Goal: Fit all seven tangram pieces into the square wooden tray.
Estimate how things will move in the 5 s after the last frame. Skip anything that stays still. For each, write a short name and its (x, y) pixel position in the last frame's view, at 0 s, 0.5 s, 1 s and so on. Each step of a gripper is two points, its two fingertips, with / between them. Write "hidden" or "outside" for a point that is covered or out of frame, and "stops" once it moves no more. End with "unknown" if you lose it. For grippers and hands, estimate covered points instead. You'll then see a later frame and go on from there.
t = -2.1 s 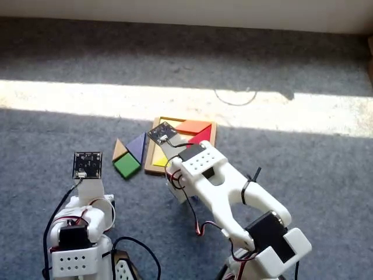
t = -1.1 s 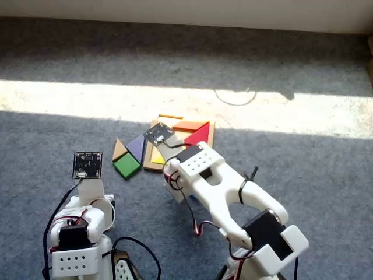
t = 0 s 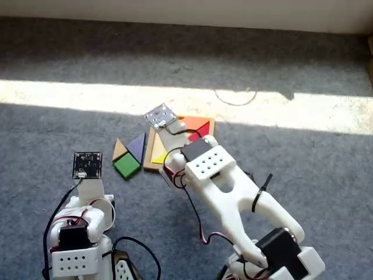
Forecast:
right gripper: (177, 175)/(189, 167) (161, 159)/(174, 156) (152, 150)/(165, 149) (153, 149)/(166, 149) (155, 146)/(169, 146) (149, 155)/(163, 152) (148, 155)/(161, 151) (181, 168)/(193, 165) (227, 194)/(238, 194) (239, 203)/(247, 204) (240, 204)/(247, 206)

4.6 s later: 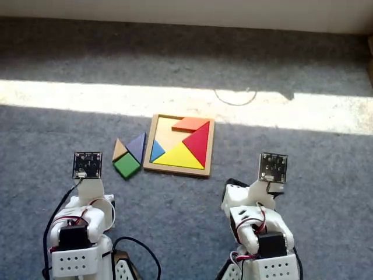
green square: (126, 166) (126, 166) (126, 166) (126, 166) (126, 166) (126, 166) (126, 165) (122, 157) hidden hidden (167, 139)
left gripper: (100, 211)/(110, 211) (101, 211)/(110, 211) (73, 201)/(81, 203) (76, 182)/(92, 189) (98, 169)/(124, 182) (110, 165)/(134, 182) (117, 162)/(138, 175) (115, 154)/(134, 165) (131, 144)/(150, 156) (152, 135)/(170, 146) (156, 134)/(178, 146)

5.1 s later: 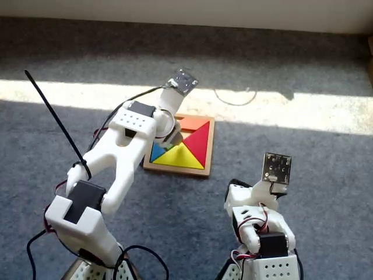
small tan triangle: hidden hidden hidden hidden (118, 149) (117, 148) (116, 148) (116, 146) (121, 142) (142, 127) hidden
left gripper: (156, 134)/(178, 146) (155, 131)/(167, 139) (156, 139)/(164, 146) (142, 136)/(151, 143) (101, 137)/(129, 149) (106, 142)/(128, 156) (108, 141)/(126, 152) (110, 141)/(125, 151) (116, 138)/(128, 148) (141, 128)/(149, 141) (168, 128)/(172, 144)

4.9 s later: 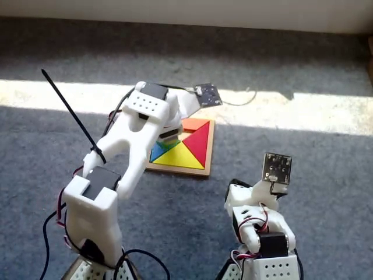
purple triangle: hidden hidden (142, 143) (142, 143) (141, 143) (141, 142) (140, 141) (130, 135) (124, 132) stops
left gripper: (167, 128)/(170, 143) (174, 129)/(177, 147) (174, 125)/(178, 141) (143, 128)/(155, 142) (115, 131)/(138, 144) (122, 132)/(142, 143) (129, 132)/(146, 142) (120, 128)/(135, 136) (114, 127)/(129, 135) (115, 131)/(130, 141) (116, 132)/(131, 142)

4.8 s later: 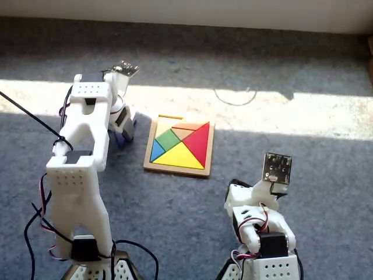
purple triangle: (124, 132) (125, 133) (126, 135) (140, 132) (149, 131) (153, 131) (156, 132) hidden hidden (157, 129) hidden
left gripper: (115, 132)/(130, 141) (117, 133)/(132, 143) (119, 134)/(133, 145) (135, 130)/(148, 141) (143, 125)/(155, 134) (145, 121)/(154, 128) (145, 118)/(152, 124) (143, 125)/(150, 130) (145, 130)/(152, 135) (142, 129)/(150, 133) (148, 141)/(155, 146)

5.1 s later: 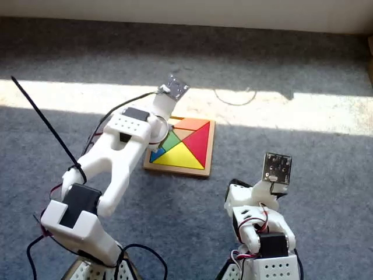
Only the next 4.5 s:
left gripper: (150, 145)/(156, 149) (159, 145)/(165, 149) (163, 144)/(169, 148) (150, 142)/(156, 145) (147, 143)/(154, 147) (141, 151)/(148, 155) (122, 164)/(129, 167) (109, 181)/(116, 183) (106, 198)/(113, 201) (110, 213)/(117, 215)

